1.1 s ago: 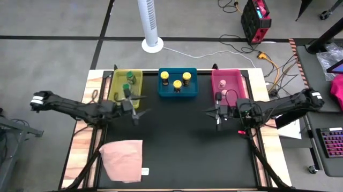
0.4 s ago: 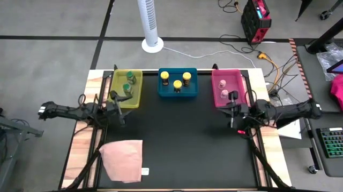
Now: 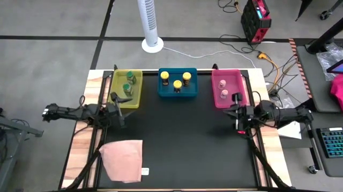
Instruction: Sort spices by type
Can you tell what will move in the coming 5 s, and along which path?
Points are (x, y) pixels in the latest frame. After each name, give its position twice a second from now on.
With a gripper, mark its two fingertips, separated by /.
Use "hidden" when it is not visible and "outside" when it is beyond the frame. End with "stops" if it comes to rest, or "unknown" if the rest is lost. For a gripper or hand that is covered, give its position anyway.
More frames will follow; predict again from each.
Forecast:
right gripper: (222, 110)/(224, 112) (218, 113)/(220, 115) stops

